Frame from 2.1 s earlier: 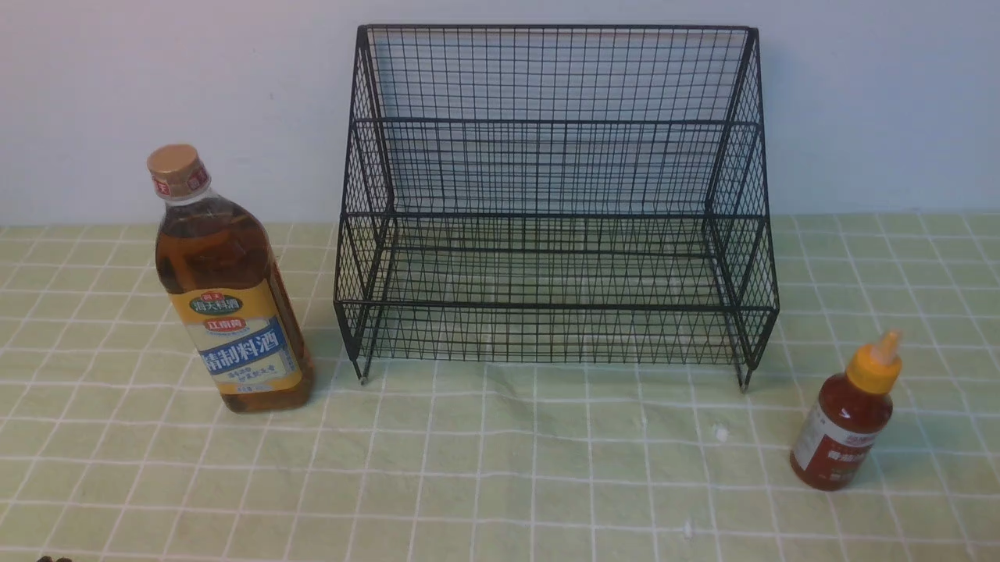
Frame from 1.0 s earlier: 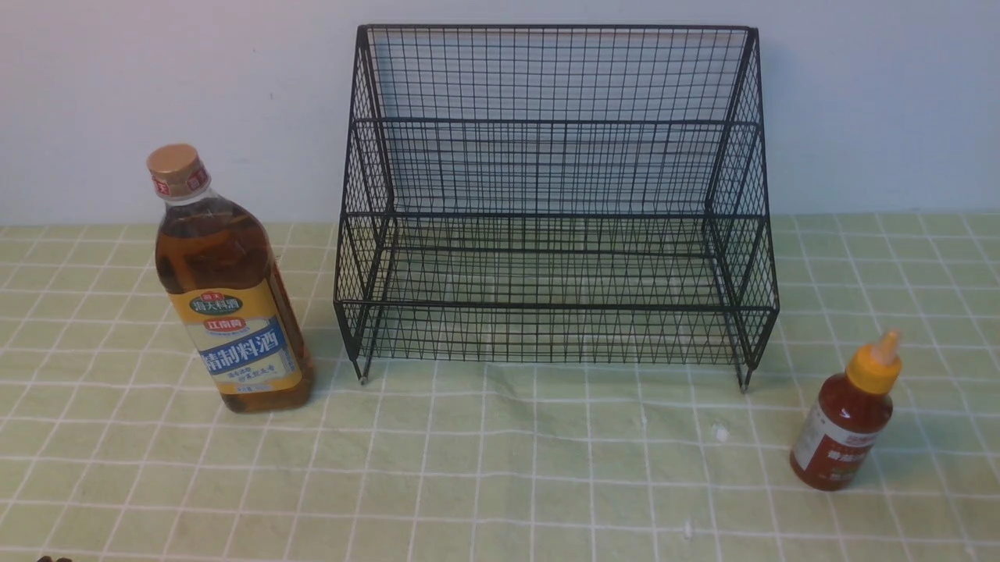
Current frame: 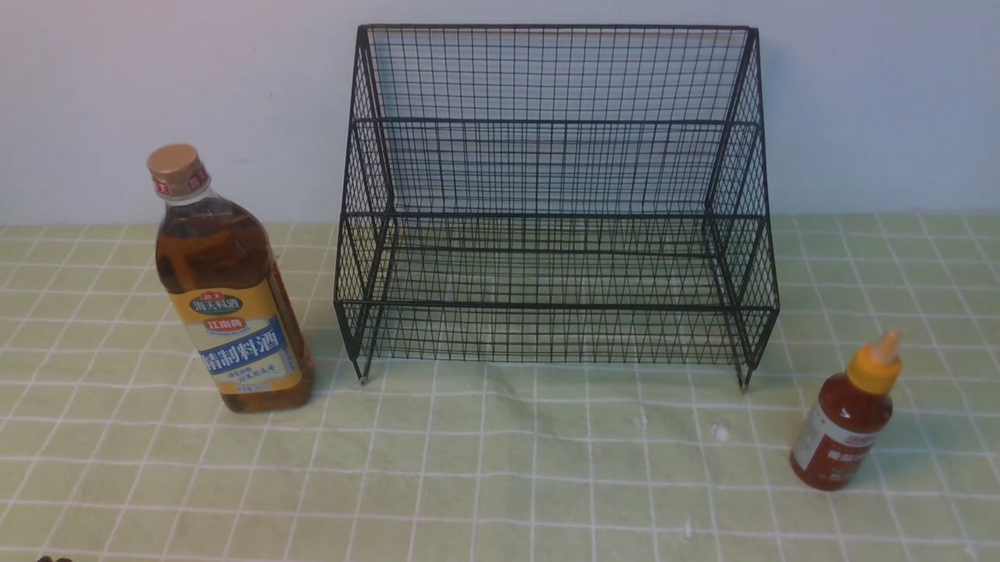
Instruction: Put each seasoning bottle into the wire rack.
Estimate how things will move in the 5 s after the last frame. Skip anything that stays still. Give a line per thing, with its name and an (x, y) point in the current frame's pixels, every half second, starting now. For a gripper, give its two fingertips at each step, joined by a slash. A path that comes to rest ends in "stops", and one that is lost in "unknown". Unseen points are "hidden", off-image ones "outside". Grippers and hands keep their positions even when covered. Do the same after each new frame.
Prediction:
red sauce bottle with yellow cap: (845, 420) (845, 420) (845, 420) (852, 389) (838, 262) (728, 240) (709, 273) (691, 279) stops
robot's right gripper: outside (970, 291)/outside (842, 356)/(924, 348) (855, 392)/(895, 385) (857, 174)/(904, 168) (730, 202)/(768, 194) (704, 252)/(739, 244) (681, 216)/(739, 204) outside outside outside

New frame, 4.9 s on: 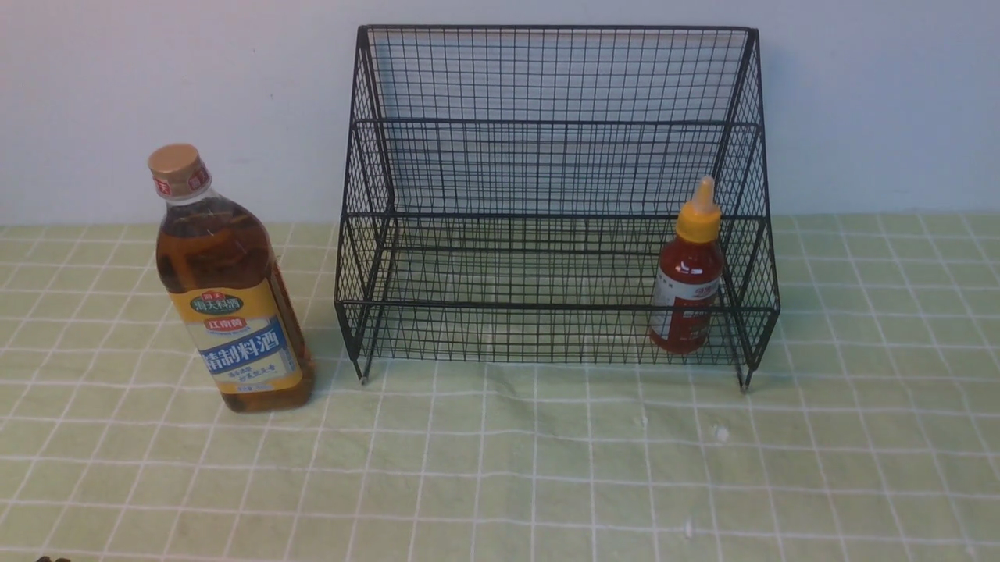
large amber cooking wine bottle: (230, 289) (230, 289) (230, 289) (230, 289) (230, 289) (230, 289) (229, 288) (229, 288) (226, 253) (218, 82) (332, 42)
robot's left gripper: outside outside outside outside (8, 518)/(13, 518) outside outside/(56, 133) (139, 125)/(226, 127) (196, 155)/(236, 157) outside outside

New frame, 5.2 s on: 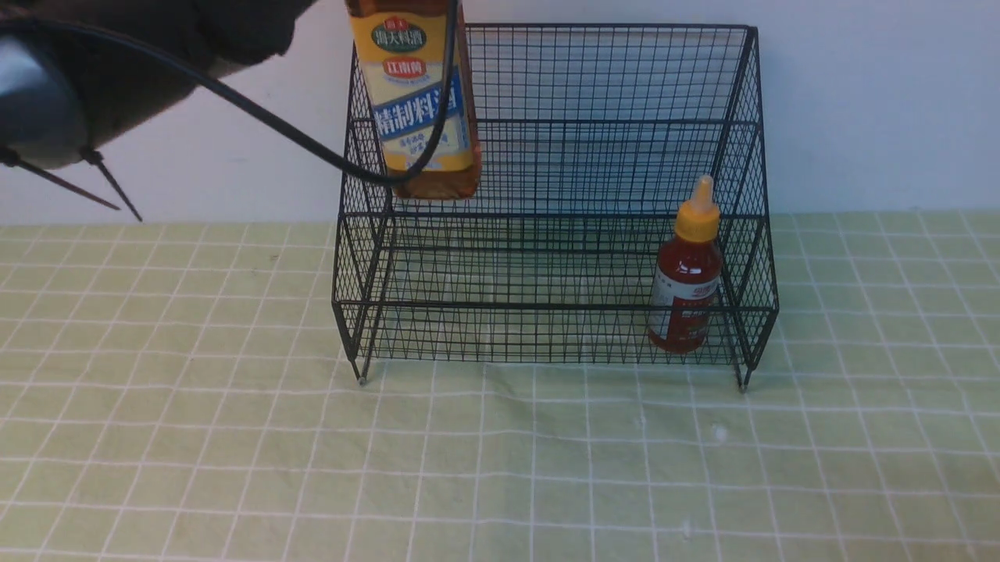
large amber cooking wine bottle: (411, 61) (426, 127) (440, 162) (444, 166) stops
robot's left gripper: outside outside (450, 19)/(486, 21) (455, 15)/(500, 20) outside (375, 33)/(375, 33) (239, 159)/(239, 159) (176, 258)/(176, 258) (15, 159)/(15, 159) outside outside

